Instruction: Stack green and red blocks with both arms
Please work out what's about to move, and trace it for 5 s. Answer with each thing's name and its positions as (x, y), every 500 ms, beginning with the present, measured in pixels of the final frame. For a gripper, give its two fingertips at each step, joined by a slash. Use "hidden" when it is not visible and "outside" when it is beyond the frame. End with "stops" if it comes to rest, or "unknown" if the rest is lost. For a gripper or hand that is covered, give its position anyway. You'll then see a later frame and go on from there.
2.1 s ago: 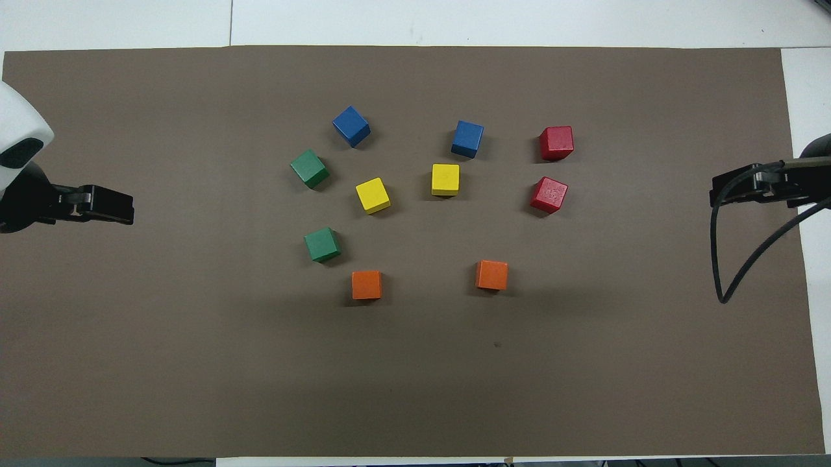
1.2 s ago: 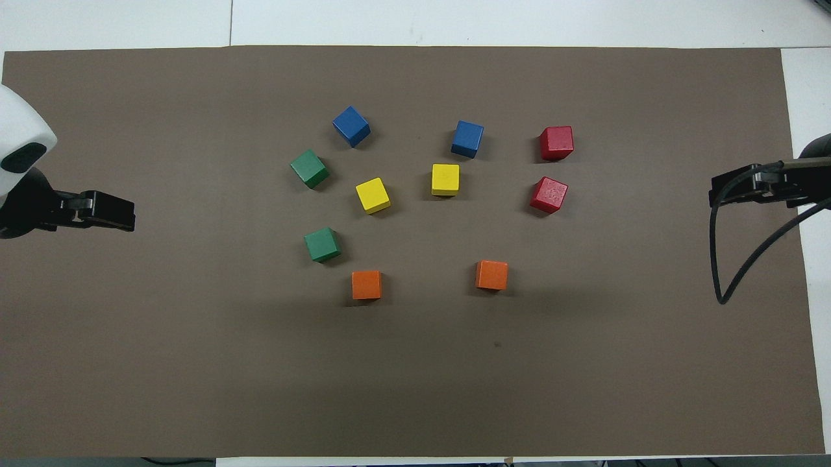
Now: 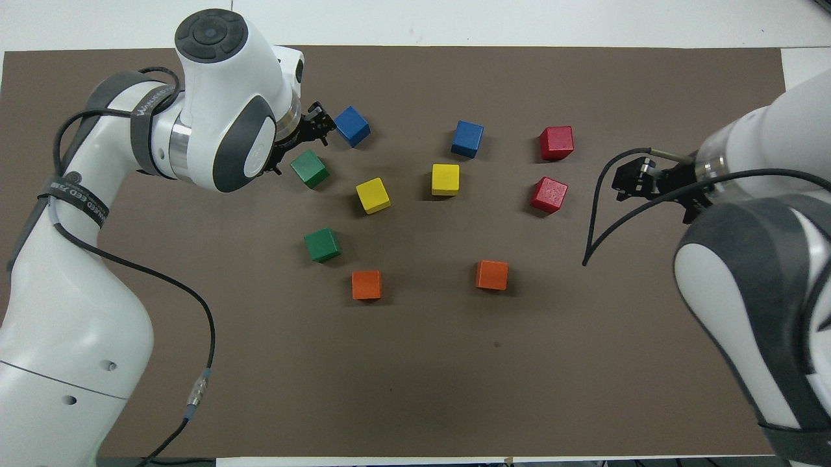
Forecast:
green block: (309, 169) (309, 169) (309, 169) (310, 171) (254, 182) (174, 223) (163, 228) (174, 230) (181, 234) stops
red block: (548, 195) (548, 195) (548, 195) (548, 195) (548, 195) (548, 195) (562, 193) (615, 187) (655, 188) stops
robot's left gripper: (319, 140)/(277, 167) (315, 132)/(276, 158) (321, 146)/(284, 171) (317, 156)/(295, 175) (273, 166)/(248, 180) (187, 216)/(156, 219) (177, 220)/(149, 221) (187, 222)/(159, 224) (192, 224)/(166, 227) (198, 226)/(166, 230) (210, 209)/(164, 219)
robot's right gripper: (681, 215)/(621, 194) (618, 205)/(571, 180) (578, 201)/(535, 180) (573, 206)/(531, 187) (571, 207)/(529, 189) (565, 204)/(536, 191) (564, 202)/(540, 192) (638, 187)/(610, 184) (667, 189)/(640, 188) (669, 192)/(642, 190) (681, 189)/(634, 186)

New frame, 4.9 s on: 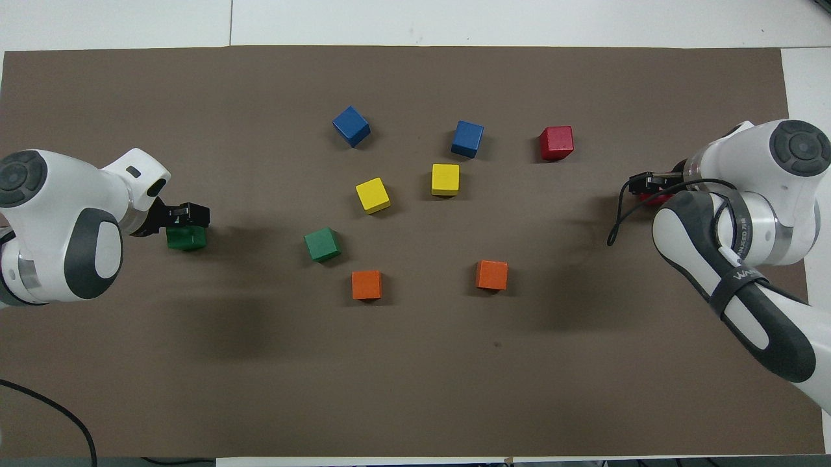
green block: (322, 245) (322, 245) (322, 245) (322, 245) (322, 245) (317, 245) (264, 241) (181, 235) (158, 228) stops
red block: (556, 143) (556, 143) hidden hidden hidden hidden hidden hidden hidden (673, 167) (669, 171)
robot's left gripper: (202, 219)/(156, 225) (283, 202)/(237, 221) (325, 214)/(283, 236) (340, 227)/(298, 245) (340, 230)/(297, 245) (332, 234)/(307, 243) (279, 230)/(251, 239) (192, 226)/(162, 231) (171, 215)/(142, 220) (175, 215)/(147, 219) (181, 219)/(153, 223)
robot's right gripper: (681, 191)/(636, 188) (654, 169)/(604, 166) (604, 140)/(555, 136) (579, 129)/(532, 127) (577, 140)/(532, 144) (581, 144)/(540, 149) (570, 145)/(545, 149) (584, 144)/(558, 148) (673, 152)/(644, 158) (692, 176)/(665, 183) (685, 176)/(658, 183)

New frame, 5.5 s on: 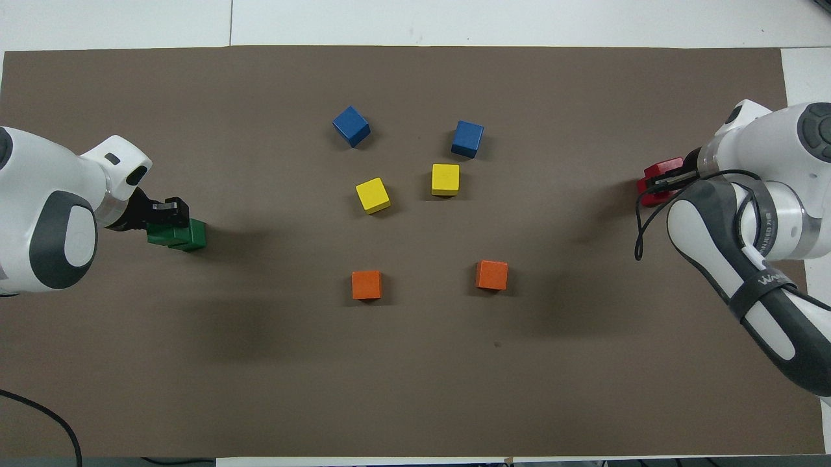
robot's left gripper: (182, 220)/(154, 224) (182, 221)/(155, 225) (190, 219)/(146, 226) (182, 217)/(133, 224) (134, 231)/(73, 240) (130, 244)/(66, 251) (136, 227)/(71, 233) (132, 238)/(68, 243) (122, 236)/(57, 243) (124, 229)/(58, 233) (118, 225)/(50, 230)
robot's right gripper: (678, 178)/(652, 185) (677, 176)/(651, 183) (680, 178)/(653, 185) (682, 179)/(651, 186) (692, 176)/(645, 187) (731, 166)/(675, 176) (779, 174)/(713, 186) (794, 201)/(724, 210) (808, 221)/(737, 228) (819, 208)/(745, 215) (821, 208)/(747, 215)

